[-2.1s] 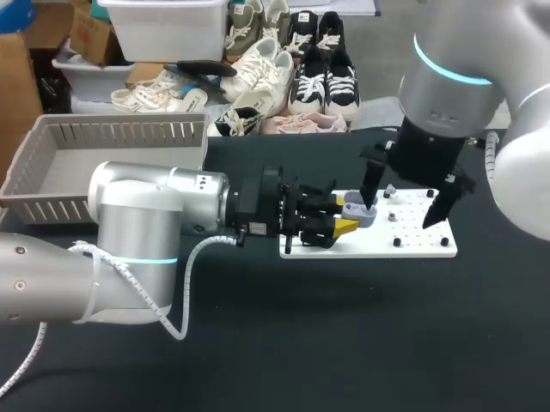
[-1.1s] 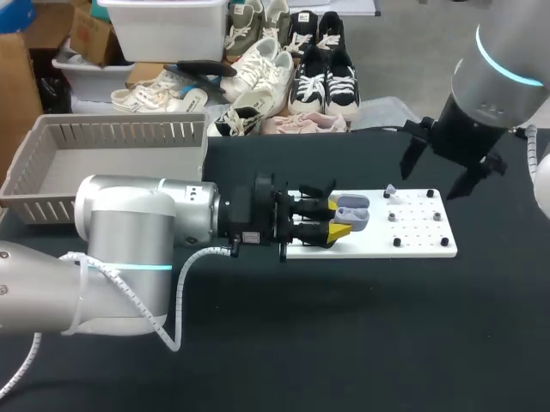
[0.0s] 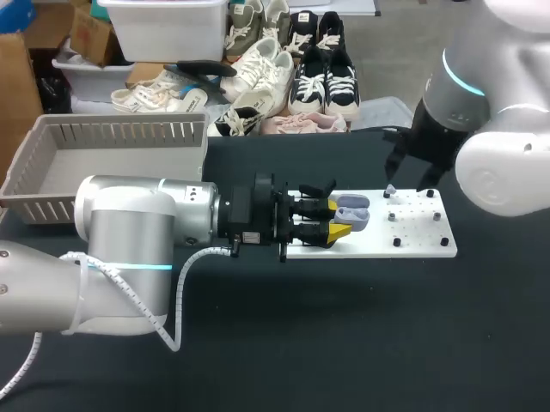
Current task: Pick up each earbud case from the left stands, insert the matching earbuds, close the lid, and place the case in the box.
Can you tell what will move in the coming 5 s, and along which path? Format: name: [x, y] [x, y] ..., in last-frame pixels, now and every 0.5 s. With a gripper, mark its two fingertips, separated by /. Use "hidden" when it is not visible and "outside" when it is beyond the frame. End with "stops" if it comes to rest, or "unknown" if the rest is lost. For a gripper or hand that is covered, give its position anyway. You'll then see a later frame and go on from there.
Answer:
lavender earbud: [390, 190] [390, 190] [390, 190] [390, 190] [390, 190] [390, 190] [390, 190] [390, 190] [395, 184] [416, 174] [429, 175]
robot's right gripper: [393, 179]/[418, 187] [384, 181]/[411, 191] [385, 185]/[407, 194] [383, 187]/[404, 195] [383, 189]/[402, 196] [383, 190]/[400, 196] [384, 192]/[395, 196] [387, 192]/[393, 194] [390, 186]/[397, 189] [412, 175]/[420, 178] [429, 176]/[437, 179]

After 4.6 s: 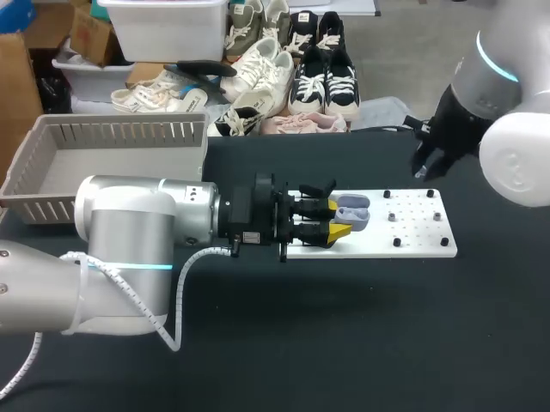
lavender earbud: [421, 173] [431, 176] [407, 191] [379, 200] [363, 203] [361, 202] [358, 202] [351, 203] [349, 206] stops
robot's right gripper: [417, 174]/[424, 177] [428, 177]/[436, 180] [406, 198]/[415, 200] [369, 205]/[379, 206] [356, 208]/[366, 207] [356, 208]/[366, 207] [353, 201]/[362, 200] [344, 202]/[353, 201] [344, 206]/[352, 205] stops

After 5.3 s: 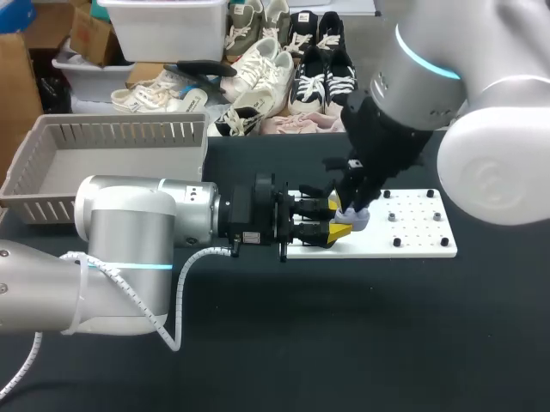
lavender earbud case: [352, 213] [352, 213] [352, 213] [352, 213] [352, 213] [352, 213] [352, 213] [352, 213] [336, 207] [320, 202] [293, 194]
robot's left gripper: [349, 214]/[349, 227] [349, 214]/[349, 227] [349, 214]/[350, 227] [349, 214]/[350, 227] [349, 214]/[350, 227] [349, 214]/[349, 227] [349, 214]/[349, 227] [349, 214]/[349, 227] [349, 214]/[349, 227] [346, 209]/[347, 222] [290, 191]/[292, 203]
robot's right gripper: [345, 208]/[354, 207] [346, 211]/[354, 210] [346, 213]/[354, 212] [345, 215]/[353, 214] [332, 214]/[357, 210] [336, 197]/[374, 193] [356, 178]/[413, 176] [355, 188]/[411, 185] [354, 201]/[411, 199] [362, 197]/[420, 193] [370, 200]/[428, 197]

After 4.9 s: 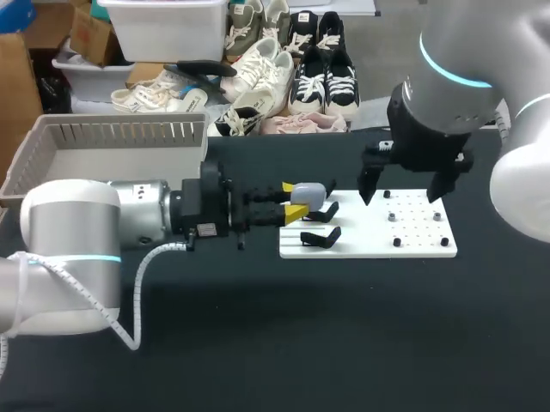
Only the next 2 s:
lavender earbud case: [308, 197] [236, 164] [186, 140] [170, 150] [169, 174]
robot's left gripper: [305, 194]/[307, 207] [229, 169]/[233, 181] [174, 131]/[182, 141] [145, 150]/[155, 156] [144, 138]/[167, 154]

